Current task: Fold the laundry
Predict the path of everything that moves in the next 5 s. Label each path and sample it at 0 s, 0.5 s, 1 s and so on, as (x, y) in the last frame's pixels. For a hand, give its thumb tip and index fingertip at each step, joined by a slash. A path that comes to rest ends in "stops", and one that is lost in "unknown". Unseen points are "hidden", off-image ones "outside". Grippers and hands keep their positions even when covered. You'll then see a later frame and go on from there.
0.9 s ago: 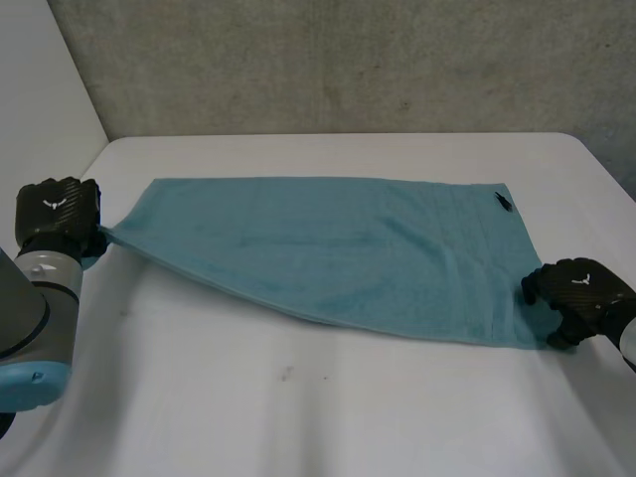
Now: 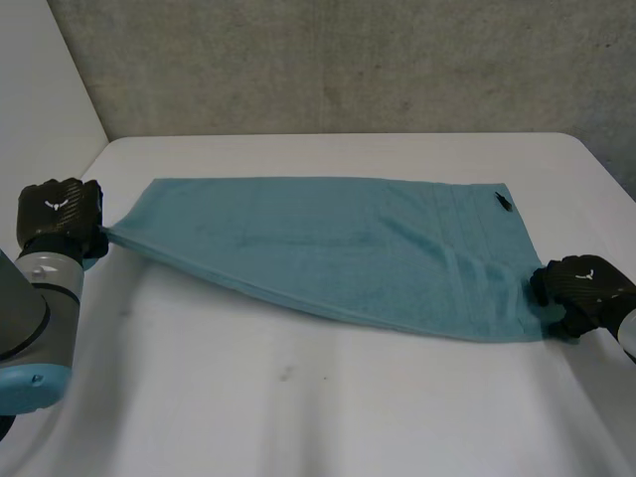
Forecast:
teal towel: (344, 252) (335, 252) (342, 277) (349, 266) (352, 259) (352, 259) (352, 258) (368, 257) (333, 274) stops
left robot hand: (104, 238)/(99, 226) (94, 265)/(89, 249) (95, 281)/(97, 263) (137, 225)/(140, 206) (179, 227)/(183, 149) (157, 257)/(162, 159) (171, 296)/(170, 204) (160, 291)/(157, 197) (153, 286)/(149, 192) (226, 286)/(235, 195) (270, 278)/(280, 184)
right robot hand: (552, 330)/(542, 303) (574, 302)/(569, 285) (600, 295)/(594, 282) (567, 235)/(561, 221) (543, 209)/(532, 142) (564, 270)/(544, 197) (570, 284)/(567, 264) (455, 205)/(444, 185) (247, 253)/(228, 232) (375, 292)/(356, 245) (457, 302)/(446, 263)

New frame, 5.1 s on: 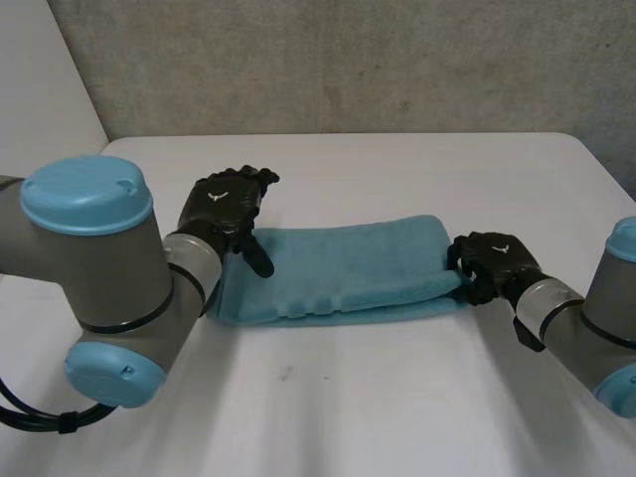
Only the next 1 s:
teal towel: (336, 272) (332, 282) (326, 289)
left robot hand: (269, 273)/(276, 178) (216, 261)/(216, 164) (272, 254)/(276, 161)
right robot hand: (460, 295)/(452, 268) (320, 250)/(300, 229) (349, 241)/(324, 151)

